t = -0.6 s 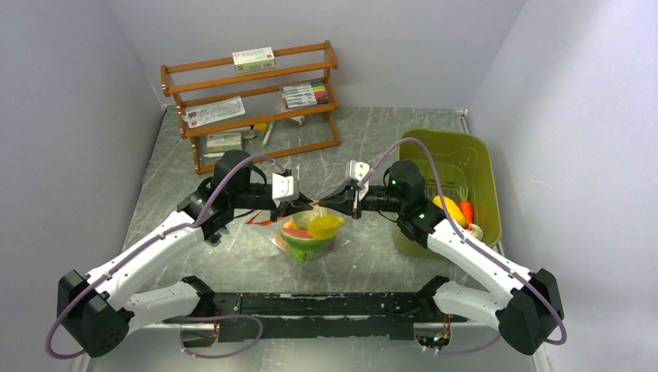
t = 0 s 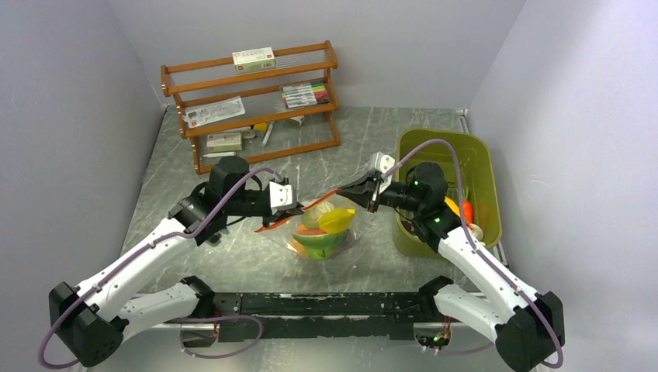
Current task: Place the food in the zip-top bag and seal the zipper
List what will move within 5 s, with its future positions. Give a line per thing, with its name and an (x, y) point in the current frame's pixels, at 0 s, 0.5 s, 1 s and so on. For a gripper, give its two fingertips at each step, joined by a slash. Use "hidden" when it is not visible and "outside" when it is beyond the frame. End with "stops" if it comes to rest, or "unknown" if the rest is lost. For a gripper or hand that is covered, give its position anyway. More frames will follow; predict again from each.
clear zip-top bag with red zipper and toy food: (318, 226) (312, 229) (307, 231) (306, 232) (307, 235) (313, 231) (321, 227) (322, 224) (320, 216) (313, 181) (310, 200)
robot's left gripper: (303, 208)/(303, 211) (294, 211)/(295, 214) (294, 213)/(295, 217) (295, 214)/(295, 217) (295, 212)/(295, 216) (293, 212)/(293, 215) (286, 211)/(287, 215) (281, 208)/(281, 212) (278, 205)/(279, 208) (269, 163)/(270, 166) (273, 201)/(274, 204)
robot's right gripper: (337, 189)/(337, 188) (343, 190)/(344, 184) (323, 209)/(324, 188) (306, 225)/(305, 205) (305, 212)/(305, 211) (313, 209)/(313, 207) (326, 200)/(326, 199) (330, 199)/(331, 197) (330, 197)/(330, 195) (324, 153)/(324, 152) (329, 189)/(330, 187)

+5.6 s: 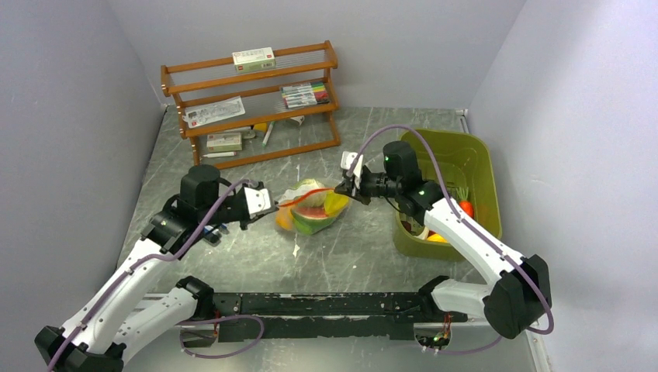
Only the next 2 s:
clear zip-top bag with red zipper and toy food: (311, 207) (310, 237) (321, 219) (317, 197) (317, 195)
robot's left gripper: (277, 204)/(278, 207) (279, 204)/(279, 208) (279, 192)/(281, 195) (264, 156)/(282, 173) (227, 140)/(262, 151)
robot's right gripper: (334, 190)/(334, 189) (335, 209)/(335, 208) (330, 179)/(330, 178) (330, 150)/(352, 132) (355, 136)/(385, 132)

